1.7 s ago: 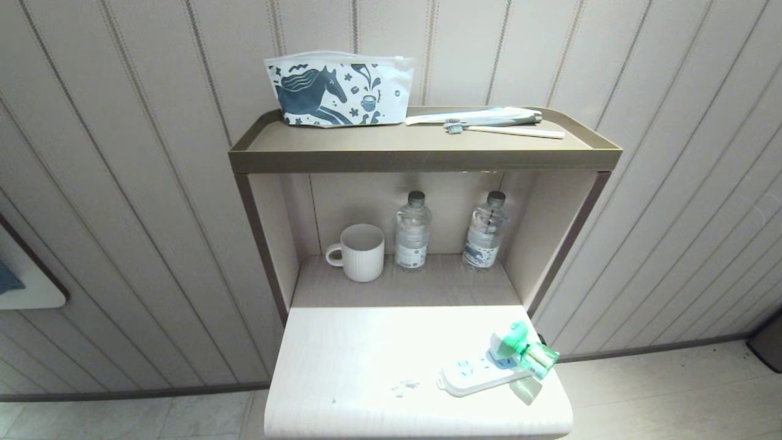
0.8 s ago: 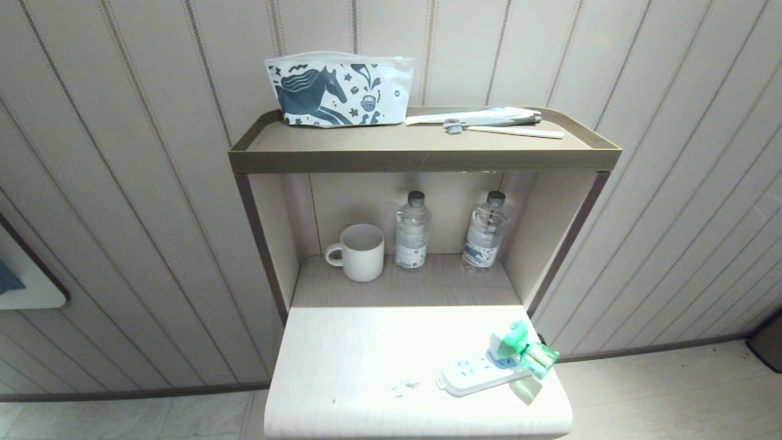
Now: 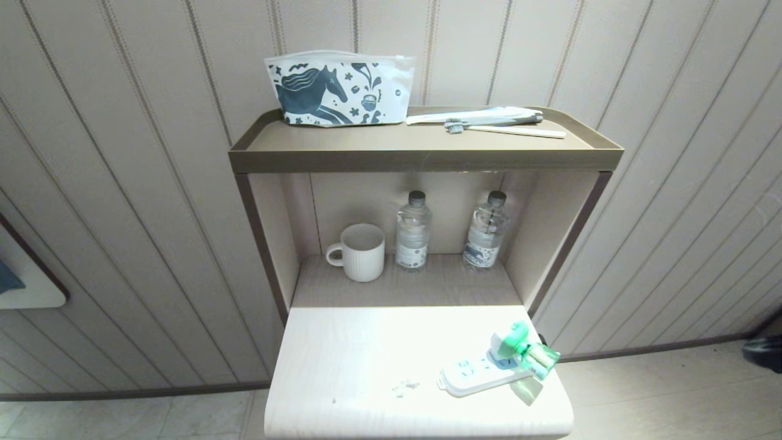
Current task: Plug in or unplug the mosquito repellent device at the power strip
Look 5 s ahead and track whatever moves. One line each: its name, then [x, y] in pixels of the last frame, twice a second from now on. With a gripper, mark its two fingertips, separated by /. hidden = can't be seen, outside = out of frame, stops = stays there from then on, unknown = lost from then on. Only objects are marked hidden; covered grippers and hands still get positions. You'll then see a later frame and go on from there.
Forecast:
robot's left gripper: outside outside outside outside outside outside outside outside outside outside [136, 353]/[138, 354]
robot's right gripper: [767, 354]/[767, 351] [639, 327]/[640, 325] [597, 326]/[598, 324] [549, 335]/[566, 306] [506, 345]/[528, 307] [498, 357]/[521, 315] [497, 366]/[521, 322] [501, 359]/[516, 333] [497, 361]/[509, 337] [493, 363]/[505, 339] [486, 362]/[498, 337]

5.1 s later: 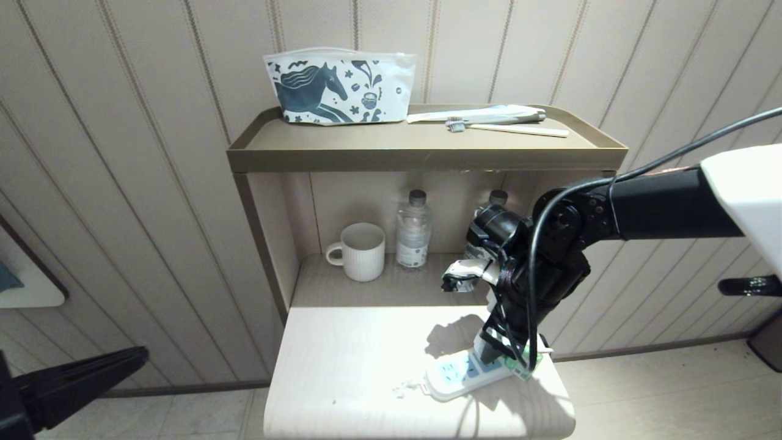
green and white mosquito repellent device: [507, 351] [506, 350] [505, 350] [505, 351] [507, 353] [508, 354] [515, 354] [511, 356] [518, 347] [540, 345] [563, 345]
robot's left gripper: [166, 346]/[168, 347] [365, 332]/[367, 333] [461, 348]/[462, 349] [470, 376]/[471, 377] [478, 373]/[480, 374] [477, 376]/[478, 377] [476, 378]/[477, 379] [475, 379]/[477, 380] [477, 381]/[478, 382] [484, 371]/[485, 372] [469, 294]/[470, 295]
robot's right gripper: [484, 360]/[496, 335] [484, 356]/[496, 332] [484, 354]/[496, 330] [483, 357]/[496, 333] [486, 361]/[498, 337] [488, 361]/[500, 336] [491, 361]/[503, 335] [487, 371]/[498, 342] [492, 357]/[503, 328] [497, 348]/[509, 319] [517, 341]/[530, 309]

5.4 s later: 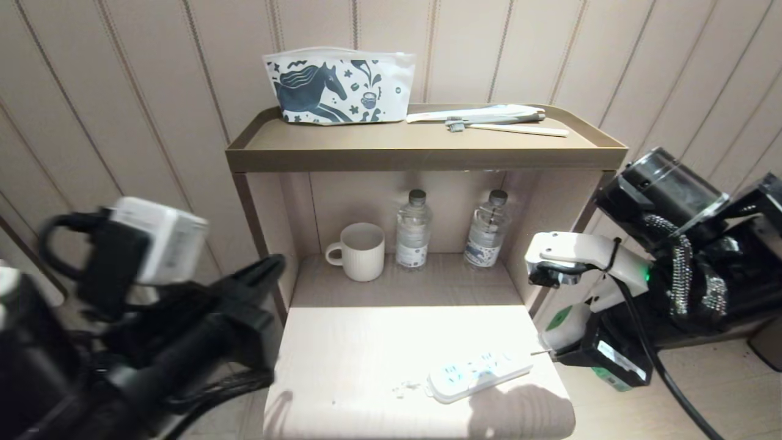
green and white mosquito repellent device: [582, 345] [628, 360] [659, 372] [608, 304] [594, 288] [580, 282] [569, 280] [563, 286] [559, 285] [556, 282] [550, 279]
white power strip: [480, 373] [480, 373] [480, 373] [480, 373] [480, 373] [480, 373] [480, 373] [481, 371] [485, 360] [489, 347] [496, 332]
robot's left gripper: [302, 258]/[304, 258] outside outside outside outside outside outside stops
robot's right gripper: [560, 359]/[573, 322] [605, 381]/[618, 339] [630, 390]/[647, 349] [571, 298]/[606, 278] [561, 280]/[599, 265] [551, 270]/[590, 257] [541, 263]/[583, 254] [534, 270]/[576, 263] [530, 269]/[573, 262] [530, 266]/[573, 259] [526, 261]/[569, 254]

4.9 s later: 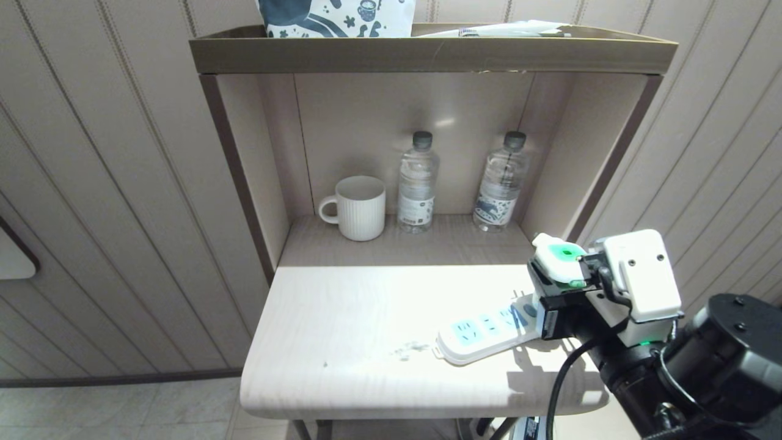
green and white mosquito repellent device: [557, 279] [531, 281] [510, 286] [501, 288] [499, 288] [502, 289] [508, 291] stops
robot's right gripper: [531, 262]/[575, 255] [506, 265]/[549, 257] [487, 271]/[529, 263] [478, 277]/[519, 270] [476, 278]/[516, 270] [480, 280]/[520, 273] [474, 283]/[527, 273] [468, 278]/[538, 267] [492, 244]/[582, 235] [541, 227]/[650, 216] [780, 233]/outside

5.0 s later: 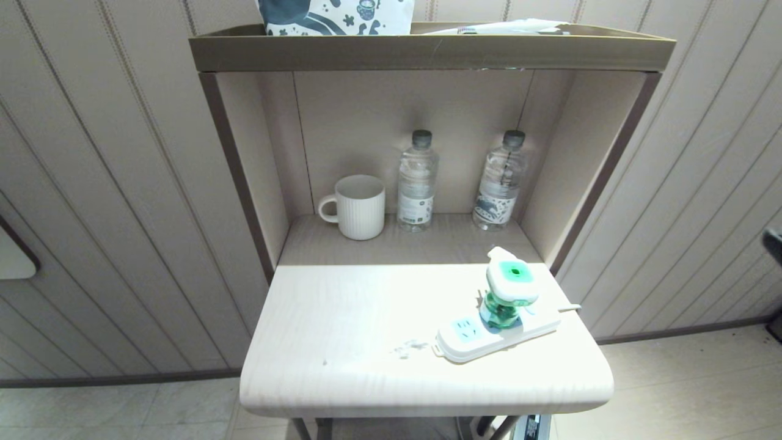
robot's right gripper: [780, 233]/outside outside outside outside outside outside outside outside outside outside outside

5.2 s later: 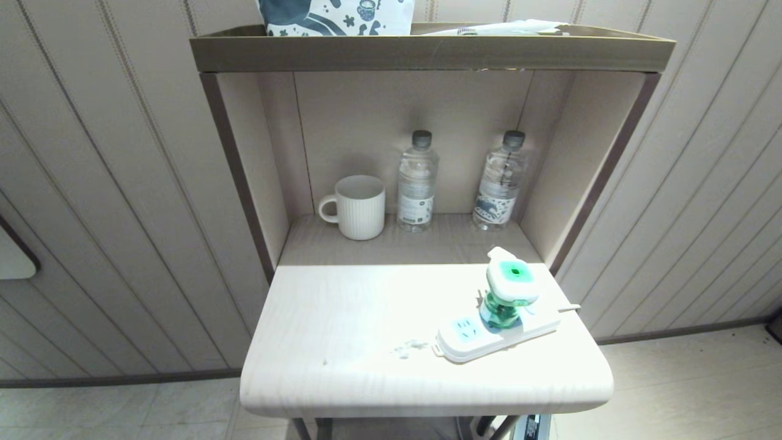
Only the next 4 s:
robot's right gripper: outside [714, 194]/[717, 195] [621, 195]/[624, 195] [545, 223]/[601, 221] [514, 250]/[592, 247] [486, 267]/[570, 262] [474, 268]/[559, 263] [470, 270]/[553, 267] [467, 271]/[549, 269]

